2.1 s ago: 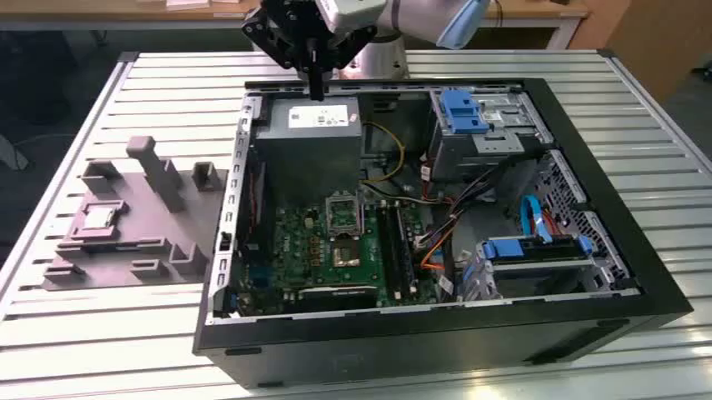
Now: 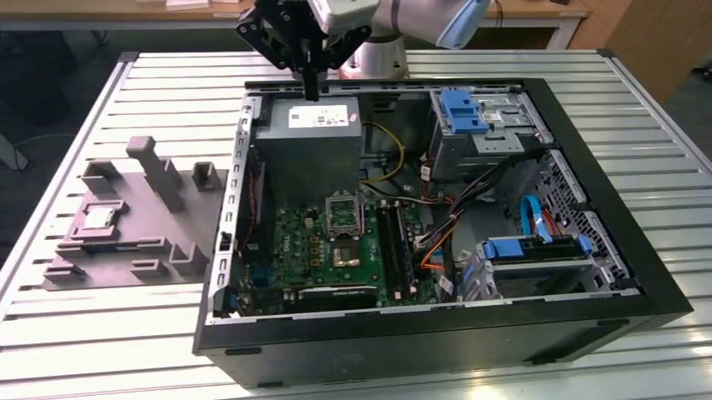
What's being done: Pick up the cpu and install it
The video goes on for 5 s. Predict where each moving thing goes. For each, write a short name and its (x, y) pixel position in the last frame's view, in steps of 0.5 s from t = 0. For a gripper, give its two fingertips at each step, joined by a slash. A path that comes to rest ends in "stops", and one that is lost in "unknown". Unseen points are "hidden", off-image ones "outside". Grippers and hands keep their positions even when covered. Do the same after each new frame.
gripper: (314, 100)/(314, 100) (313, 100)/(312, 100) (312, 100)/(311, 100) (311, 100)/(310, 100) (310, 100)/(309, 100) (309, 100)/(309, 100) (308, 100)/(307, 100) (303, 100)/(303, 100) stops

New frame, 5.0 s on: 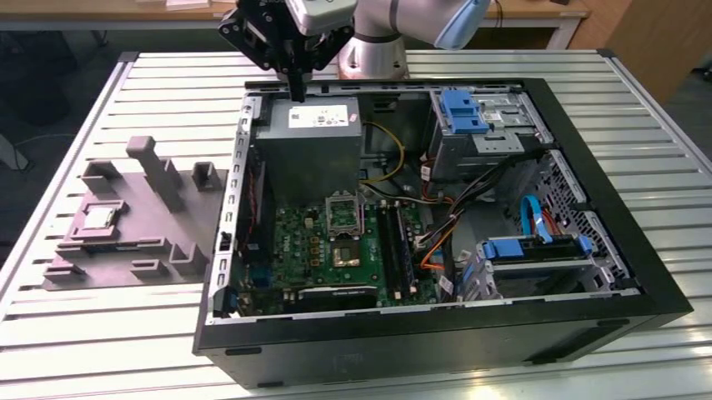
gripper: (300, 101)/(300, 101) (300, 101)/(299, 101) (298, 101)/(297, 101) (297, 101)/(296, 101) (294, 102)/(294, 102) (293, 102)/(292, 102) (292, 102)/(292, 102) (291, 102)/(290, 102) stops

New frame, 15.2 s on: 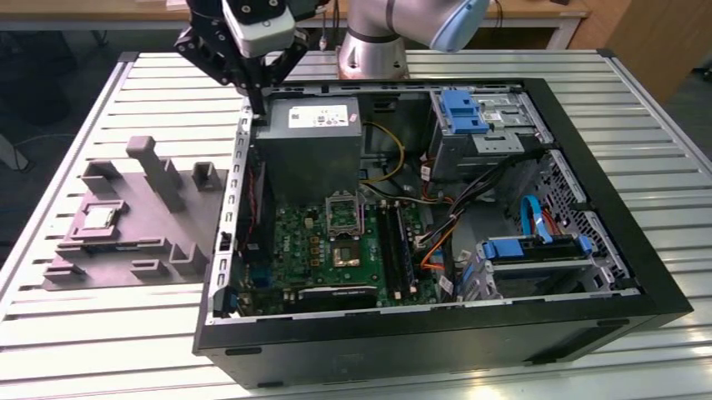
gripper: (262, 115)/(262, 115) (261, 115)/(261, 115) (260, 116)/(259, 116) (259, 116)/(258, 116) (258, 117)/(257, 117) (256, 117)/(256, 117) (254, 118)/(254, 118) (253, 118)/(252, 118) (251, 119)/(250, 119) (247, 120)/(247, 120) (245, 120)/(244, 120)

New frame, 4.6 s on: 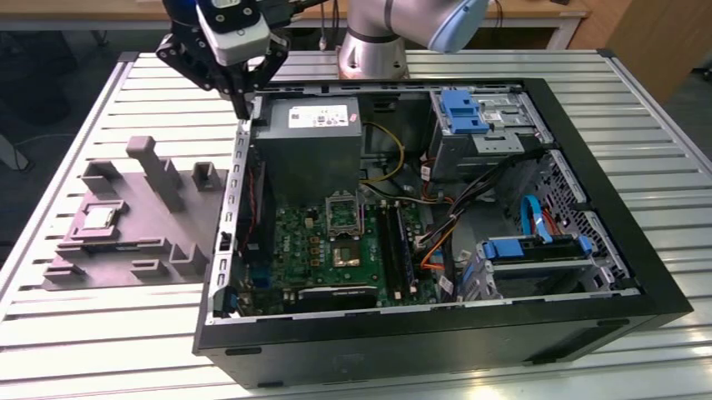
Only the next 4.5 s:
gripper: (247, 120)/(246, 120) (244, 121)/(244, 121) (242, 121)/(242, 121) (241, 122)/(240, 122) (239, 123)/(239, 123) (238, 123)/(238, 123) (236, 124)/(236, 124) stops

